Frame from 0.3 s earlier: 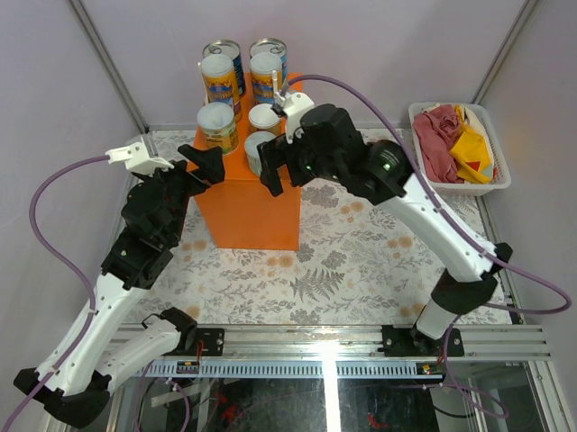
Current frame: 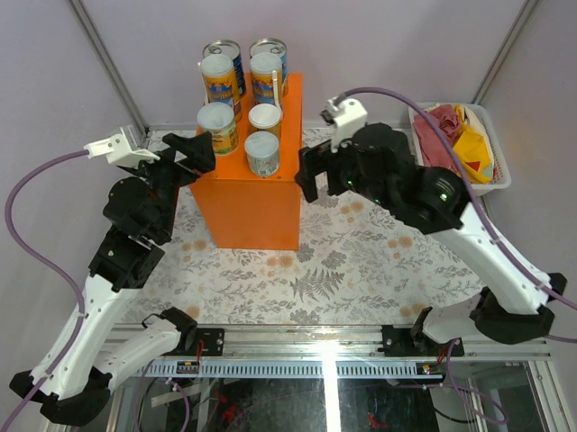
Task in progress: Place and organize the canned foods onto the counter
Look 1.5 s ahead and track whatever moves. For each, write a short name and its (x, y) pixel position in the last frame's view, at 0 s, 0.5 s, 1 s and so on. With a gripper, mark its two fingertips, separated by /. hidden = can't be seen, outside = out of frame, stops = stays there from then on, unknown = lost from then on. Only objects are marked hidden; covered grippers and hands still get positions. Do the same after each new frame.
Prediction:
robot's left gripper: (176, 146)/(208, 132) (137, 123)/(169, 97) (88, 175)/(100, 140) (124, 220)/(146, 199)
robot's right gripper: (295, 176)/(330, 158) (371, 149)/(411, 148) (382, 151)/(417, 154) (379, 177)/(412, 182)

